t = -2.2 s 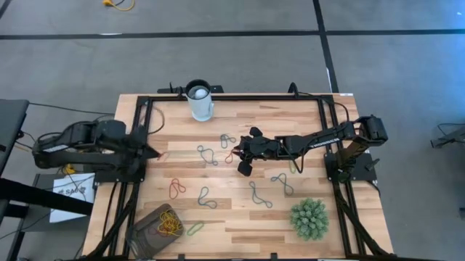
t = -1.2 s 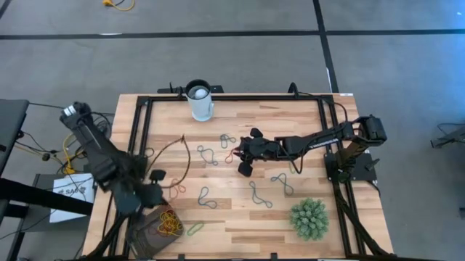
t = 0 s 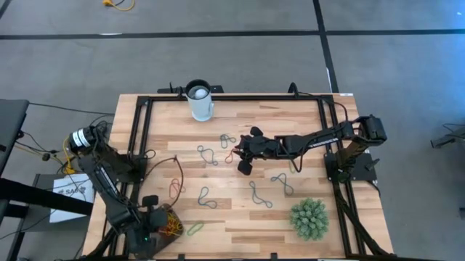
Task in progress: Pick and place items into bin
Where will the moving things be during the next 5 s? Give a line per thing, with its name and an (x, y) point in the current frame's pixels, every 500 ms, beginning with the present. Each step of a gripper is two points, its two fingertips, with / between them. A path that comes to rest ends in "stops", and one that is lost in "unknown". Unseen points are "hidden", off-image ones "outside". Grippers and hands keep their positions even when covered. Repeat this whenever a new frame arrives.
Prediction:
robot's left gripper: (161, 224)/(161, 225) (160, 223)/(160, 228) (166, 205)/(166, 209) (175, 178)/(176, 180) (164, 158)/(165, 160) (175, 174)/(176, 175) (171, 178)/(172, 179) (171, 175)/(174, 179) (173, 175)/(176, 179) (177, 180)/(179, 185) (177, 181)/(180, 185)

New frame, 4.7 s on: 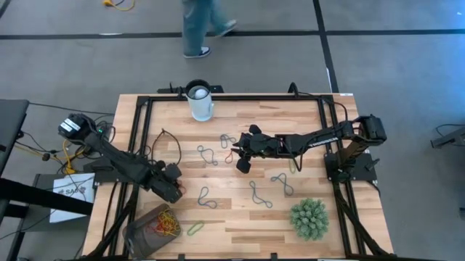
red rubber band: (177, 188) (178, 189) (164, 211) (157, 224) (160, 230) stops
robot's left gripper: (177, 181)/(180, 186) (179, 184)/(180, 185) (170, 182)/(170, 182) (145, 215)/(145, 215) (154, 235)/(154, 235) (158, 233)/(158, 233) (160, 230)/(160, 233) (175, 210)/(175, 213) (174, 145)/(175, 149) (168, 122)/(170, 124) (171, 124)/(174, 127)

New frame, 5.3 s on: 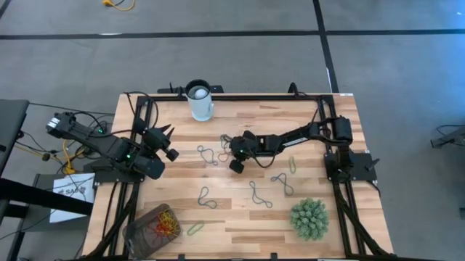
red rubber band: (225, 155) (207, 182) (180, 209) (166, 223) (165, 226) stops
robot's left gripper: (172, 125)/(174, 127) (167, 118)/(170, 120) (162, 107)/(165, 109) (164, 109)/(166, 111) (164, 109)/(166, 111) (166, 112)/(169, 114) (168, 116)/(170, 118) (176, 120)/(178, 123) (176, 122)/(178, 125) (197, 155)/(197, 158) (209, 157)/(208, 160)
robot's right gripper: (231, 154)/(231, 154) (202, 177)/(202, 177) (179, 208)/(179, 208) (164, 221)/(164, 221) (169, 223)/(167, 220) (166, 215)/(163, 209) (200, 173)/(199, 167) (245, 137)/(244, 131) (267, 127)/(267, 123) (255, 153)/(255, 150) (245, 167)/(245, 163)

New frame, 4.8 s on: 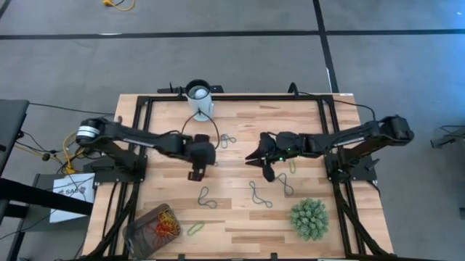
blue rubber band: (207, 155) hidden hidden hidden hidden hidden hidden hidden hidden hidden (147, 236)
robot's left gripper: (209, 159)/(208, 162) (213, 160)/(213, 163) (212, 162)/(212, 163) (190, 171)/(190, 171) (154, 211)/(154, 211) (139, 237)/(139, 237) (144, 230)/(144, 231) (154, 223)/(156, 228) (184, 200)/(186, 205) (193, 176)/(196, 181) (193, 174)/(196, 179)
robot's right gripper: (245, 163)/(245, 159) (245, 167)/(245, 164) (245, 167)/(245, 164) (245, 167)/(245, 163) (245, 167)/(245, 163) (246, 168)/(246, 164) (245, 160)/(245, 156) (242, 154)/(243, 150) (225, 143)/(226, 139) (225, 136)/(227, 133) (229, 137)/(230, 135)

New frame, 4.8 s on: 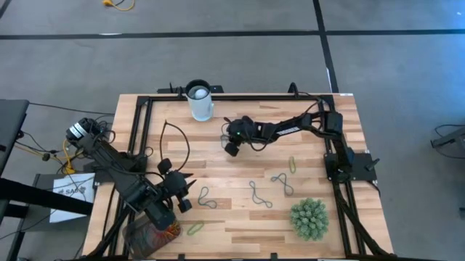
blue rubber band: (227, 141) (227, 141) (224, 145) (221, 149) (215, 160) (215, 168) (216, 169) (216, 169) (216, 169) (217, 174) (193, 207)
robot's left gripper: (194, 174)/(196, 179) (193, 173)/(196, 177) (193, 168)/(196, 172) (196, 161)/(200, 165) (201, 157)/(205, 161) (211, 164)/(214, 167) (215, 164)/(217, 168) (215, 162)/(217, 165) (216, 165)/(216, 165) (215, 168)/(215, 168) (189, 201)/(189, 201)
robot's right gripper: (228, 137)/(229, 134) (227, 140)/(229, 138) (228, 141)/(230, 139) (226, 145)/(226, 145) (218, 162)/(218, 162) (218, 164)/(218, 164) (218, 164)/(218, 164) (216, 169)/(216, 169) (217, 169)/(217, 168) (219, 168)/(220, 165) (225, 163)/(226, 159)

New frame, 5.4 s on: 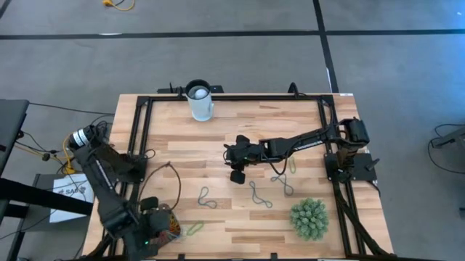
blue rubber band: (174, 234) (162, 237) (150, 240) (142, 242) (142, 240) (145, 234) (147, 235) (148, 235) hidden hidden (147, 236)
robot's left gripper: (163, 230)/(163, 230) (142, 244)/(142, 244) (135, 237)/(135, 237) (126, 236)/(126, 236) (118, 235)/(118, 235) (134, 231)/(134, 231) (139, 240)/(139, 240) (137, 233)/(137, 233) (141, 231)/(142, 235) (157, 202)/(158, 204) (181, 168)/(182, 170)
robot's right gripper: (225, 163)/(226, 160) (225, 163)/(225, 160) (224, 163)/(225, 160) (224, 163)/(225, 160) (224, 163)/(225, 160) (224, 163)/(225, 160) (224, 163)/(225, 160) (224, 163)/(225, 160) (224, 163)/(225, 159) (224, 179)/(224, 176) (202, 194)/(201, 190)

